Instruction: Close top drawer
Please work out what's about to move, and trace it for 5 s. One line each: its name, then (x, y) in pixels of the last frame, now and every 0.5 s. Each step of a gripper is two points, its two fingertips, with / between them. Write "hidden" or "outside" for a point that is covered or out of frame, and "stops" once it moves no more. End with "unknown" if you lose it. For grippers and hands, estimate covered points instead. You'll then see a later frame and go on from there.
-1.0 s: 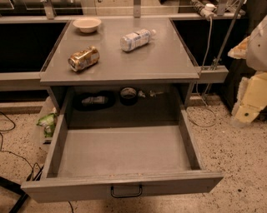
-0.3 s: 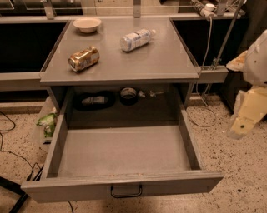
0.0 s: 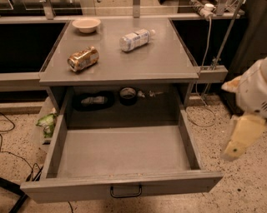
gray drawer with black handle: (123, 141) (123, 141) (123, 141) (123, 141) (123, 141) (123, 141) (123, 141) (123, 141) (123, 141) (123, 135) (123, 134)
robot gripper: (222, 87)/(226, 158) (220, 111)/(225, 184) (219, 114)/(226, 188) (205, 137)/(217, 200) (191, 159)/(209, 211) (186, 169)/(204, 211) (184, 177)/(203, 211) (173, 188)/(192, 211) (166, 190)/(184, 211) (161, 181)/(179, 211) (158, 178)/(178, 211)

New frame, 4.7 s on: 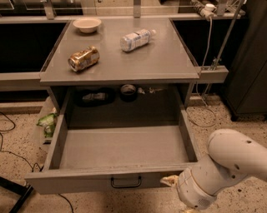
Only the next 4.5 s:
gray drawer with black handle: (123, 135) (123, 133) (123, 124) (123, 116) (123, 115) (123, 110) (122, 107) (122, 103) (122, 100) (122, 98)
robot gripper: (161, 181)/(179, 211) (156, 177)/(178, 211) (153, 167)/(174, 211) (150, 157)/(169, 210) (148, 154)/(165, 201) (148, 147)/(164, 192) (151, 140)/(165, 186) (156, 133)/(167, 177) (157, 129)/(167, 172) (158, 125)/(166, 166)

